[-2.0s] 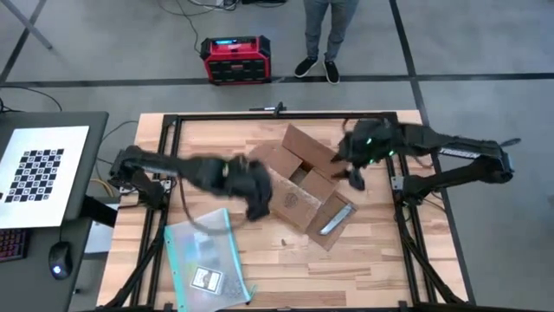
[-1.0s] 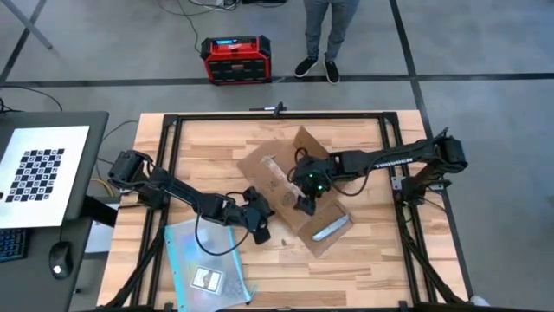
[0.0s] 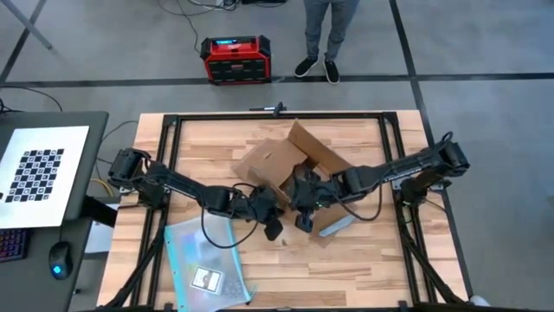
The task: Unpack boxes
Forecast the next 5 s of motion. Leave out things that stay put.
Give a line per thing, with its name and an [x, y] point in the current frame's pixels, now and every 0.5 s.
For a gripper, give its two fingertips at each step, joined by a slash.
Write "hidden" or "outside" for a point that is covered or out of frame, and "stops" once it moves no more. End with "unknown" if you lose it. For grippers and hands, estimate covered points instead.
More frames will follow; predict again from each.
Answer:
brown cardboard box: [292, 179] [287, 177] [291, 185] [295, 182] [296, 185] [293, 188] [291, 188] [290, 189] [291, 191] [294, 191] [296, 188]
silver utility knife: [338, 224] [338, 218] [347, 218] [361, 228] [363, 228] [365, 229] [364, 230] stops
robot's left gripper: [285, 211]/[285, 211] [275, 235]/[275, 235] [260, 194]/[260, 194] [263, 191]/[263, 191] [274, 172]/[274, 172] [273, 176]/[273, 176] [274, 179]/[274, 179] [274, 181]/[274, 181] [273, 182]/[274, 184] [291, 190]/[292, 196] [297, 197]/[298, 202]
robot's right gripper: [289, 207]/[289, 207] [293, 206]/[293, 206] [294, 223]/[294, 223] [294, 228]/[294, 228] [294, 232]/[294, 232] [298, 237]/[298, 237] [298, 242]/[298, 241] [310, 239]/[311, 225] [341, 208]/[344, 195] [343, 206]/[346, 195] [336, 203]/[339, 193]

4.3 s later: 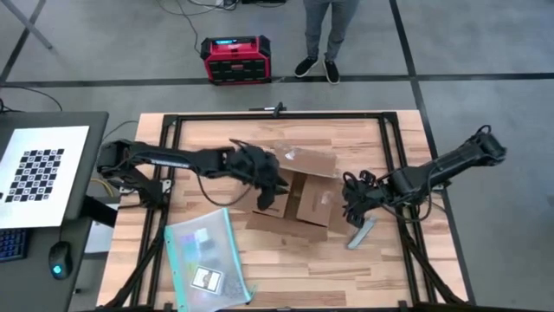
robot's left gripper: [288, 185]/[288, 191] [300, 198]/[301, 203] [292, 193]/[293, 198] [299, 188]/[299, 193] [306, 186]/[307, 191] [324, 188]/[324, 193] [325, 195]/[325, 200] [322, 193]/[322, 198] [319, 194]/[320, 199] [319, 194]/[319, 199] [301, 183]/[302, 188]
robot's right gripper: [343, 207]/[347, 196] [335, 205]/[338, 194] [335, 200]/[339, 190] [330, 200]/[334, 190] [331, 200]/[334, 189] [322, 200]/[324, 190] [322, 197]/[324, 187] [341, 191]/[343, 179] [331, 186]/[334, 174] [337, 201]/[340, 190] [334, 199]/[336, 189]

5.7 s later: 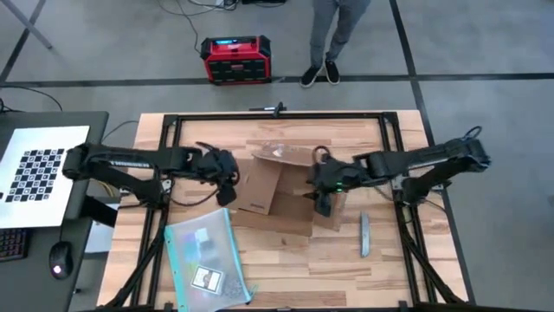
brown cardboard box: [282, 188] [285, 187] [287, 185] [289, 184] [292, 181] stops
robot's left gripper: [236, 177]/[238, 181] [248, 184]/[249, 189] [244, 180]/[245, 184] [236, 184]/[237, 188] [249, 187]/[250, 191] [261, 195]/[262, 200] [247, 189]/[247, 193] [253, 164]/[254, 170] [278, 153]/[280, 162] [274, 150]/[275, 151] [273, 152]/[273, 152]
robot's right gripper: [304, 195]/[306, 183] [281, 200]/[284, 189] [281, 201]/[284, 189] [284, 201]/[286, 190] [267, 191]/[270, 180] [257, 185]/[261, 174] [261, 186]/[263, 174] [302, 177]/[305, 164] [335, 173]/[340, 161] [344, 187]/[349, 175] [345, 195]/[349, 184]

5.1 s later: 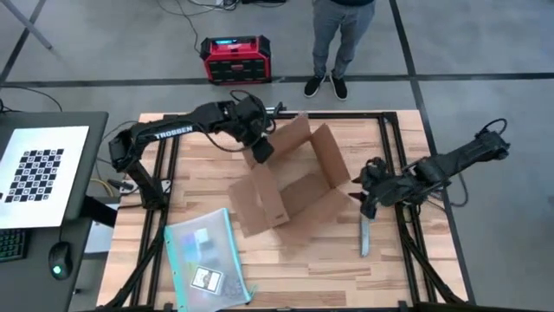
brown cardboard box: [293, 179] [289, 177] [290, 177] [290, 181] [284, 192] [273, 194] [265, 196] [268, 194] [279, 193] [291, 193] [290, 196]
robot's left gripper: [270, 149]/[270, 149] [271, 139]/[272, 142] [228, 133]/[230, 135] [260, 143]/[261, 146] [275, 175]/[275, 178] [286, 188]/[286, 190] [291, 193]/[292, 195] [261, 194]/[261, 197] [283, 198]/[283, 200] [298, 203]/[298, 206] [298, 208]/[299, 210]
robot's right gripper: [348, 194]/[352, 183] [351, 192]/[355, 181] [345, 196]/[350, 186] [328, 203]/[334, 195] [310, 193]/[317, 187] [300, 198]/[306, 191] [320, 195]/[324, 186] [320, 195]/[324, 186] [321, 197]/[324, 188] [309, 193]/[312, 183] [294, 189]/[298, 180]

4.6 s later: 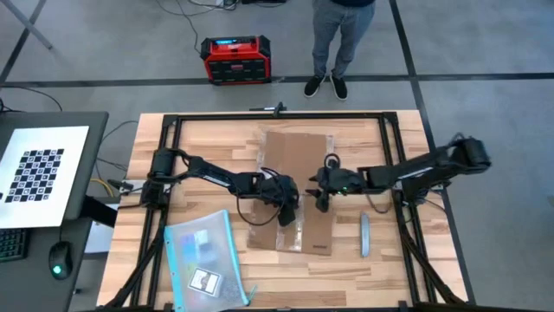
robot's left gripper: [298, 204]/[299, 207] [298, 208]/[299, 211] [297, 202]/[297, 205] [280, 183]/[280, 183] [267, 186]/[267, 186] [265, 191]/[265, 191] [256, 193]/[256, 193] [246, 199]/[246, 199] [242, 195]/[242, 195] [229, 191]/[229, 191] [216, 182]/[216, 182]
robot's right gripper: [305, 190]/[309, 180] [293, 191]/[296, 182] [299, 188]/[301, 178] [335, 178]/[336, 177] [349, 183]/[349, 183] [350, 181]/[350, 181] [347, 178]/[347, 178] [343, 191]/[343, 191] [348, 184]/[348, 183] stops

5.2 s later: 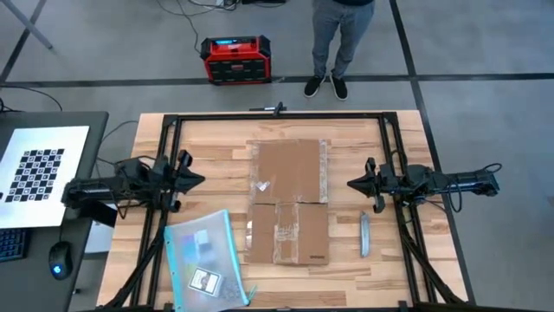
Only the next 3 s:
robot's left gripper: [205, 179]/[205, 179] [216, 185]/[216, 185] [217, 188]/[217, 188] stops

